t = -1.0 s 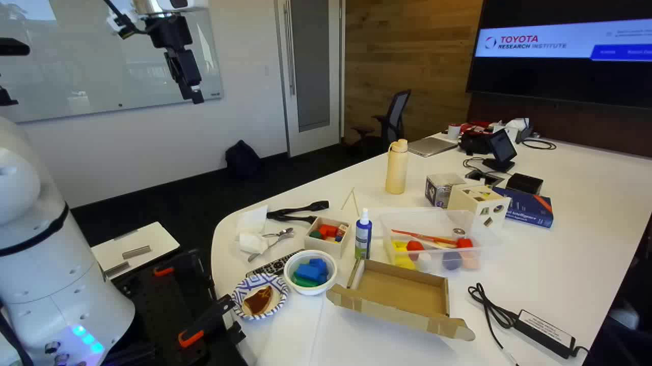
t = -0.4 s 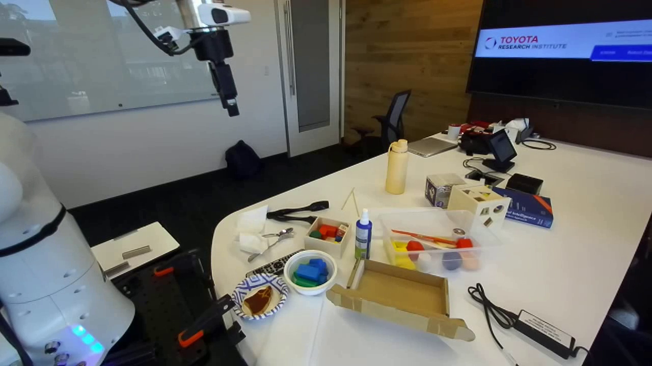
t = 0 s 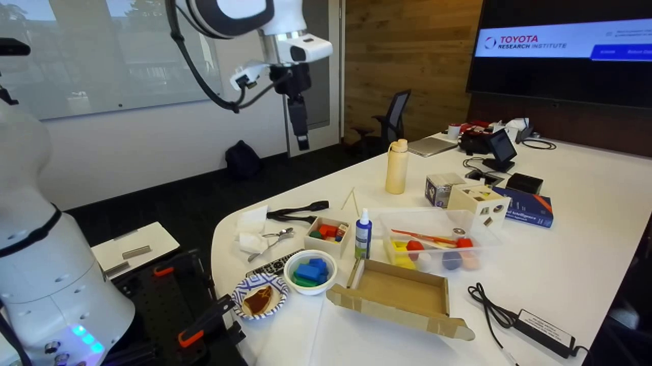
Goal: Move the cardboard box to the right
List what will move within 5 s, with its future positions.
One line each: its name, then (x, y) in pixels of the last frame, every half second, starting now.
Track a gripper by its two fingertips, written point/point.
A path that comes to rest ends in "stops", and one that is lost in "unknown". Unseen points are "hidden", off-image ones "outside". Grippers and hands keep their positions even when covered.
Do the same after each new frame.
open brown cardboard box: (399, 297) (399, 297) (399, 297) (399, 297) (399, 298) (400, 303) (411, 342) (395, 346) (373, 349) (372, 344) (384, 332)
gripper: (306, 149)/(303, 133) (365, 218)/(366, 195) (379, 266)/(384, 241) (369, 300)/(380, 273) (362, 331)/(376, 307) (370, 329)/(375, 321) (375, 359)/(375, 358) (361, 363)/(362, 361) (338, 363)/(338, 361) (339, 360)/(340, 359) (354, 346)/(354, 345)

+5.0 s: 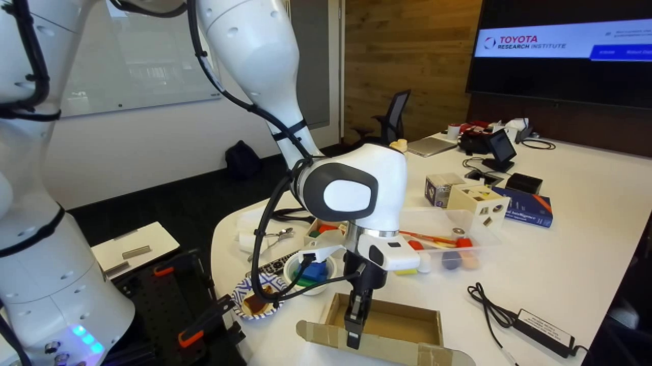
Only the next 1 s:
gripper: (354, 346)/(354, 345) (356, 343)/(356, 342) (360, 336)/(364, 322)

